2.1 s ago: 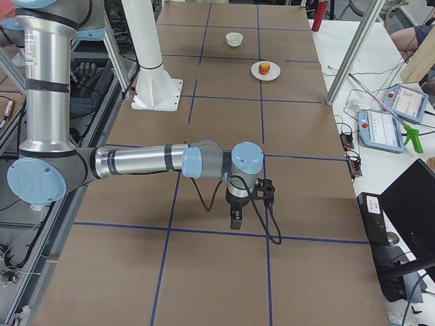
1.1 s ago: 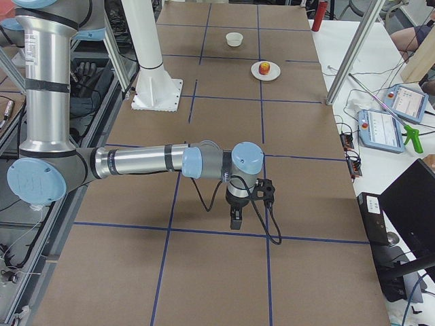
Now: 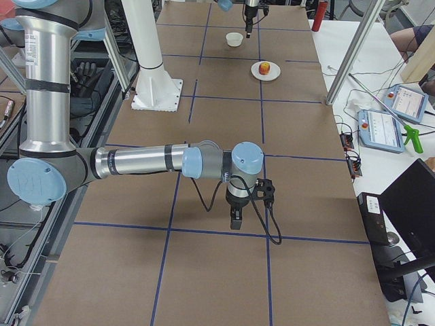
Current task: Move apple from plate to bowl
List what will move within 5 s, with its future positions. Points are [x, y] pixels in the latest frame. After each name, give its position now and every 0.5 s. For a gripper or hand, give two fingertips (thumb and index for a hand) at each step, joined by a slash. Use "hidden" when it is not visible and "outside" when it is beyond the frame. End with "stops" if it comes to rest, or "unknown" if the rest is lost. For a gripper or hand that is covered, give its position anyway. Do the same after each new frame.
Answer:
red-yellow apple: [264, 68] [264, 68] [264, 68] [264, 68] [262, 64] [258, 55] [253, 46] [243, 37] [233, 29] [234, 32] [235, 34]
right gripper: [248, 38]/[248, 34] [255, 51]/[255, 47] [262, 64]/[262, 60] [267, 72]/[266, 67] [266, 69]/[265, 65] [261, 59]/[261, 55] [256, 50]/[256, 46] [245, 41]/[245, 37] [235, 32]/[235, 29] [236, 36]/[236, 32] [237, 37]/[237, 34]

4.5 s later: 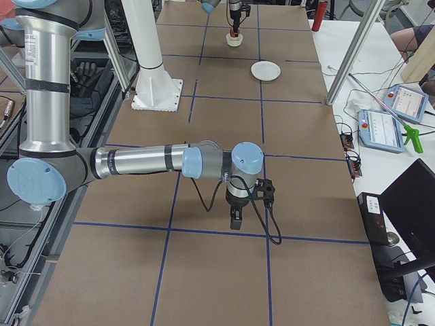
right gripper: [236, 36]/[236, 33] [237, 37]/[237, 34] [238, 38]/[238, 35] [238, 39]/[238, 35] [238, 38]/[238, 34] [238, 30]/[238, 26] [237, 17]/[237, 13] [237, 8]/[237, 4] outside outside outside

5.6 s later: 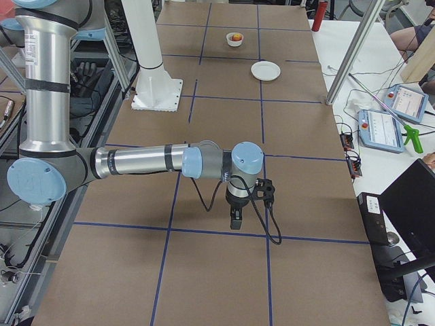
human hand: [427, 164]/[422, 160] [427, 164]/[422, 160] [427, 164]/[422, 160] outside outside outside outside [420, 134]/[417, 127] [420, 138]/[415, 131] [420, 143]/[414, 136] [420, 145]/[412, 139]

